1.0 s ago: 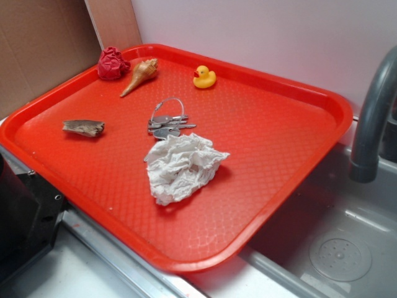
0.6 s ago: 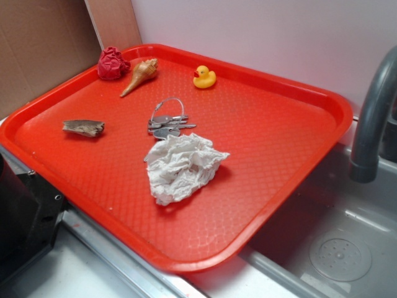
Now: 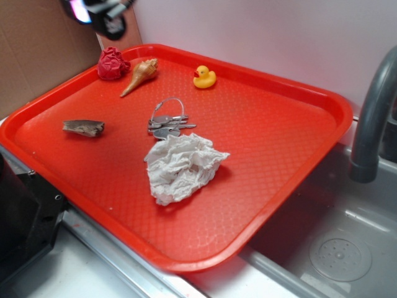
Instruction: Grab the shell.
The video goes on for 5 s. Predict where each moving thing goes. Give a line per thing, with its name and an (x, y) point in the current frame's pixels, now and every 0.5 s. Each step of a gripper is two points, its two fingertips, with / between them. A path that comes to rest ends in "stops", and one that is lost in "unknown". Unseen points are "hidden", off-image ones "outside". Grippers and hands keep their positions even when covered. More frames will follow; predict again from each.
tan spiral shell: (141, 75) (141, 75) (141, 75) (141, 75) (141, 75) (141, 75) (141, 75) (141, 76) (145, 77) (144, 77) (127, 83)
robot's right gripper: (89, 24)/(114, 34) (123, 44)/(147, 58) (125, 44)/(148, 61) (125, 45)/(148, 61) (122, 52)/(150, 64) (134, 53)/(161, 65) (138, 55)/(164, 67) (149, 64)/(174, 77) (161, 68)/(174, 75) (162, 69)/(171, 75) (152, 67)/(161, 73)

